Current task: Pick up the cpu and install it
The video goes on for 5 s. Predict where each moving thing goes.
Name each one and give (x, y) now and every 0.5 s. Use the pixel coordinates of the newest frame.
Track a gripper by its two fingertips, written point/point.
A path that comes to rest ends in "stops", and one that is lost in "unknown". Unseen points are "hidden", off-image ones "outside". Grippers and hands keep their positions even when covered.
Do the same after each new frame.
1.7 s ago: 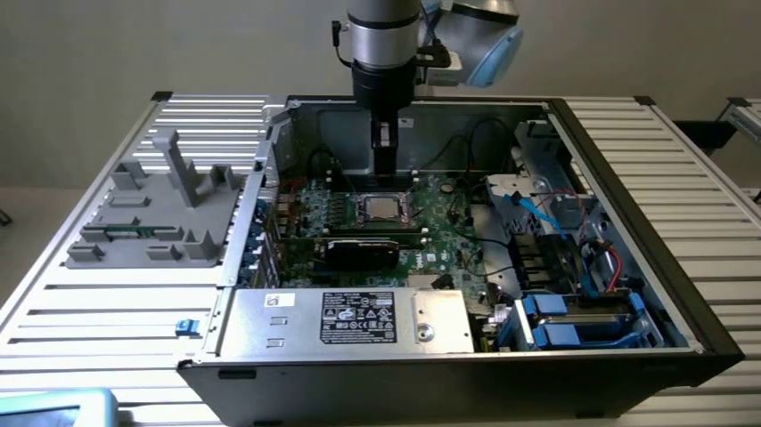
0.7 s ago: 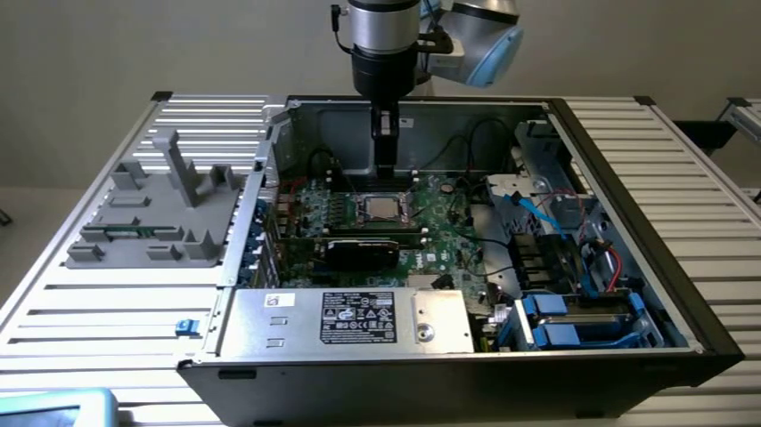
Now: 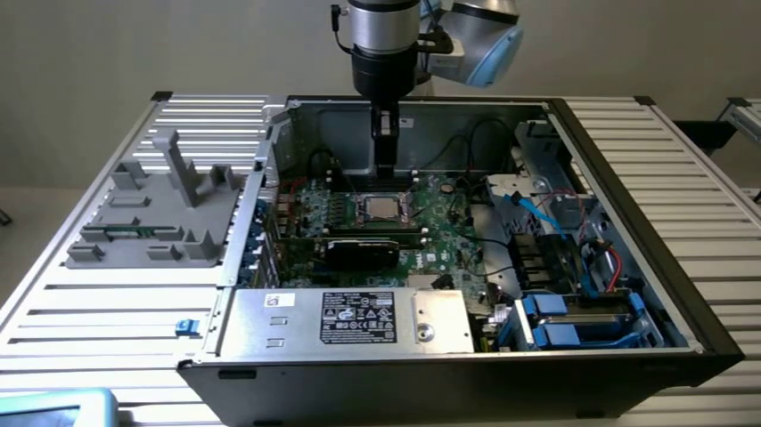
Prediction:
gripper: (385, 176)/(384, 151) (385, 175)/(384, 153) (385, 170)/(385, 159) (385, 166)/(385, 164) (387, 165)/(387, 164) (396, 165)/(396, 164) (404, 165)/(404, 164) (410, 165)/(410, 164) (410, 165)/(410, 164) (416, 165)/(416, 164) (427, 166)/(427, 166)

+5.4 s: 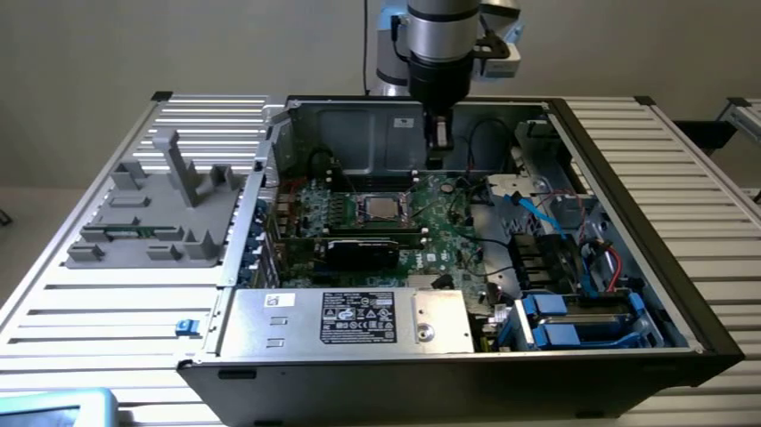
metal CPU socket load plate: (422, 199) (422, 199) (422, 199) (422, 199) (422, 199) (422, 199) (422, 199) (417, 197) (411, 195) (403, 193) (387, 204)
gripper: (434, 168)/(434, 167) (442, 170)/(441, 169) (447, 173)/(447, 172) (451, 177)/(451, 176) (450, 182)/(450, 181) (448, 185)/(448, 184) (441, 185)/(441, 184) (437, 183)/(437, 182) (430, 181)/(430, 180) (416, 181)/(415, 180) (400, 181)/(400, 180)

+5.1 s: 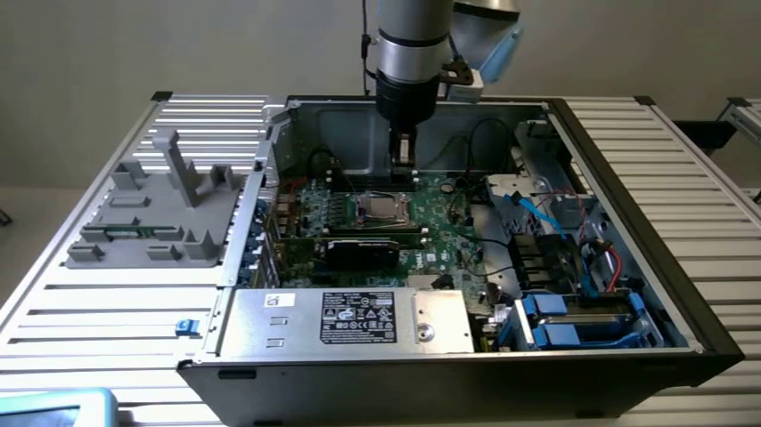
gripper: (397, 181)/(397, 180) (383, 182)/(383, 181) (375, 183)/(375, 183) (369, 187)/(369, 187) (366, 192)/(366, 191) (365, 196)/(365, 195) (364, 200)/(364, 200) (363, 204)/(363, 203) stops

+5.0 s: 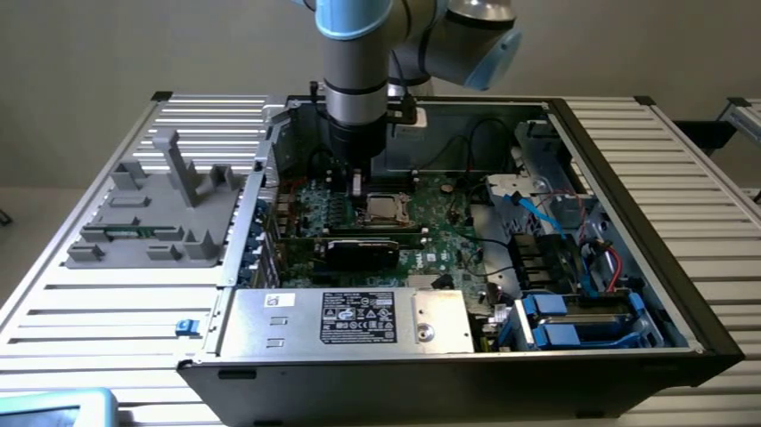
gripper: (360, 208)/(360, 207) (359, 208)/(359, 208) (357, 208)/(357, 208) (353, 208)/(353, 207) (349, 201)/(349, 201) (345, 191)/(345, 190) (343, 180)/(343, 179) (341, 168)/(341, 168) (339, 159)/(339, 158) stops

